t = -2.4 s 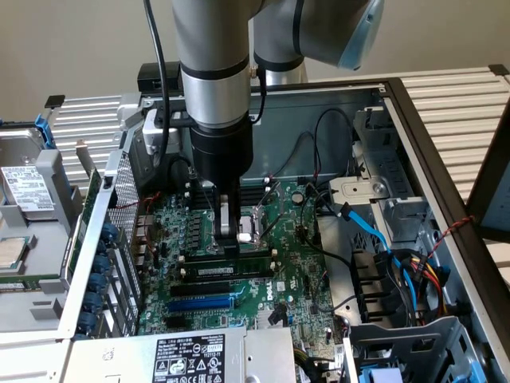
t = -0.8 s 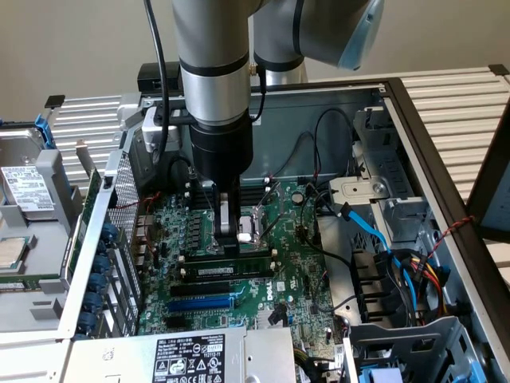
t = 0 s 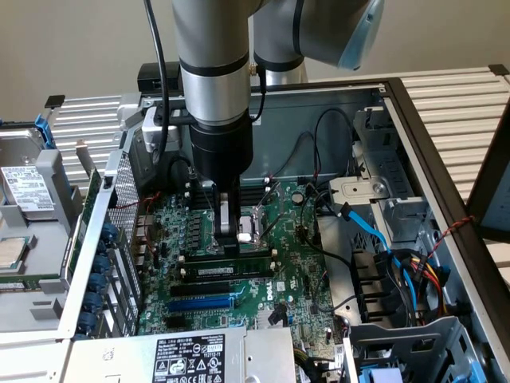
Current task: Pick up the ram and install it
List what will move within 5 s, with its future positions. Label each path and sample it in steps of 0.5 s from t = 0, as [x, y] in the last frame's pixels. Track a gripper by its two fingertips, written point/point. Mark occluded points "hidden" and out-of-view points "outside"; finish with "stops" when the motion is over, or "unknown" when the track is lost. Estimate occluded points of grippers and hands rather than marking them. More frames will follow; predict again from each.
black two-finger gripper: [231, 256]/[231, 252] [230, 256]/[231, 252] [229, 256]/[230, 252] [228, 256]/[229, 252] [227, 256]/[229, 252] [226, 256]/[228, 252] [224, 256]/[226, 252] [222, 255]/[224, 252] stops

